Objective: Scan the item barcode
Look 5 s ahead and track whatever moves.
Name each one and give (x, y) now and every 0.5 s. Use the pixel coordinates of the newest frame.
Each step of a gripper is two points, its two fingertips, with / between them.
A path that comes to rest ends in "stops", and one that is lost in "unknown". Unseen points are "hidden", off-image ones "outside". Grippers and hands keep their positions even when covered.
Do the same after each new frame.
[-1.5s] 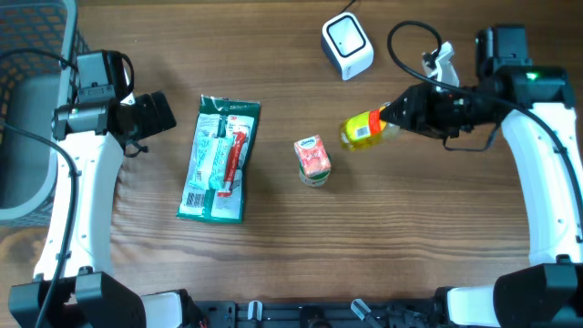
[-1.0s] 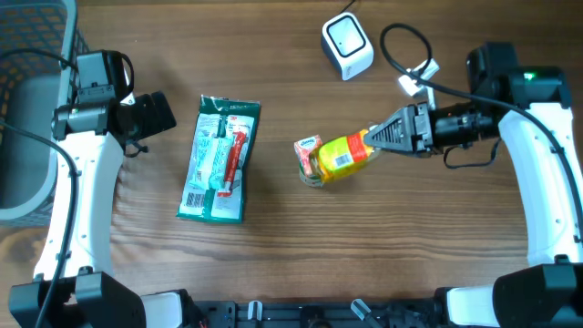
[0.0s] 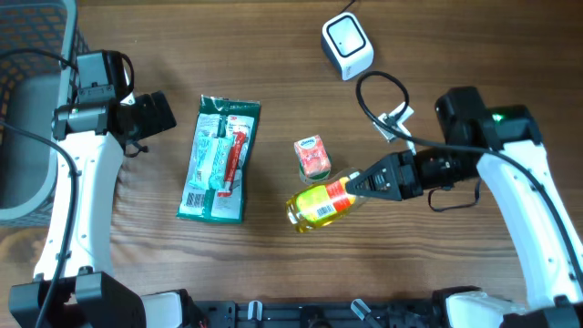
yellow liquid bottle: (326, 200) (326, 199) (326, 198) (323, 191) (323, 188) (323, 183) (333, 169) (365, 139) (402, 106) hidden (360, 20)
robot's right gripper: (349, 187)/(351, 186) (349, 187)/(351, 185) (348, 186)/(351, 185) (348, 179)/(348, 178) (347, 174)/(346, 173) (346, 170)/(347, 169) (346, 154)/(354, 156) (366, 156)/(381, 159) (411, 108)/(432, 110) (376, 16)/(398, 11) (333, 18)/(345, 8)

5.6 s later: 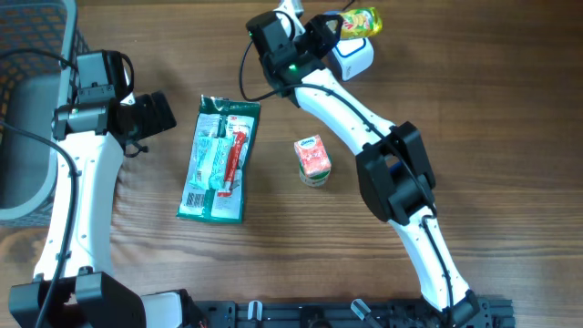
yellow liquid bottle: (353, 25) hidden hidden (449, 123) (462, 105) (463, 110) stops
robot's right gripper: (328, 28)/(338, 18) (361, 26)/(381, 16) (443, 89)/(465, 95) (444, 108)/(463, 114) (461, 87)/(479, 93) (458, 99)/(476, 103) (452, 96)/(489, 104) (440, 80)/(476, 85) (322, 133)/(363, 127) (313, 125)/(356, 123) (317, 123)/(359, 122)

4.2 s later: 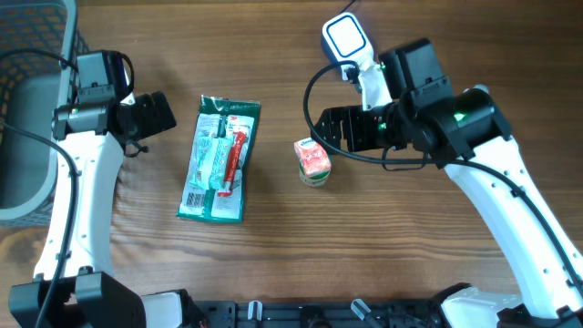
robot's right gripper: (314, 133)/(356, 128) (315, 122)/(359, 120) (325, 129)/(356, 129) (325, 138)/(350, 139) (325, 139)/(350, 140) (326, 140)/(349, 141) (324, 143)/(347, 143) (328, 143)/(342, 143) (322, 152)/(335, 152) (318, 155)/(326, 154) (319, 157)/(320, 157)

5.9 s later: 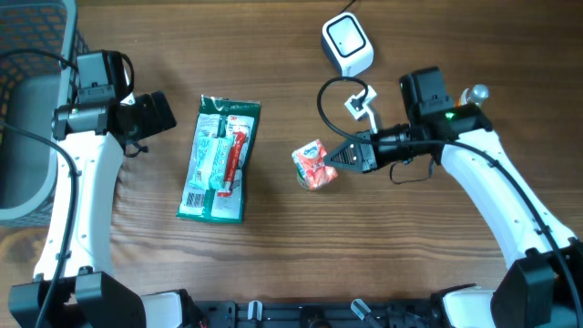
pink tissue pack: (314, 165) (309, 171) (309, 174) (312, 176) (333, 179) (333, 210) (333, 218) (333, 224) (333, 224) (332, 219) (332, 197)
robot's right gripper: (326, 160)/(326, 160) (320, 168)/(321, 167) (319, 169)/(319, 169) (324, 170)/(323, 170) (347, 174)/(347, 174) (347, 204)/(347, 204) (347, 215)/(347, 215) (347, 217)/(346, 217) (347, 217)/(346, 217) (346, 215)/(346, 215) (340, 189)/(340, 189)

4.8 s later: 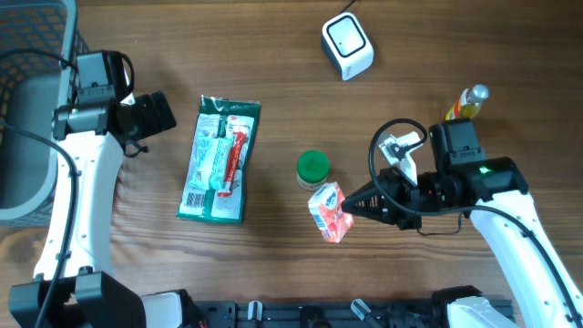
pink tissue pack: (331, 212) (334, 173) (342, 166) (376, 96) hidden hidden hidden (394, 202) (394, 201) hidden hidden
robot's right gripper: (344, 204)/(344, 204) (348, 170)/(348, 170) (352, 168)/(353, 168) (394, 97)/(395, 97) (359, 35)/(360, 35) (358, 30)/(358, 30) (407, 82)/(407, 82) (405, 182)/(405, 182) (399, 194)/(399, 194) (419, 186)/(419, 186) (435, 169)/(435, 169)

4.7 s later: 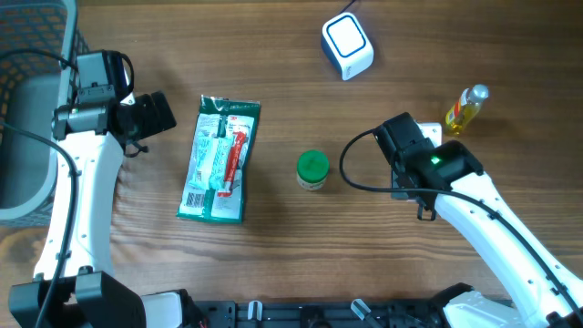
robot's right gripper: (425, 179)/(425, 179) (443, 171)/(443, 171) (417, 168)/(459, 164) (360, 162)/(389, 163) (364, 179)/(387, 182) (361, 179)/(401, 184) (391, 185)/(402, 186) (364, 131)/(397, 142) (303, 140)/(345, 157) (307, 155)/(336, 166) (306, 161)/(341, 176)

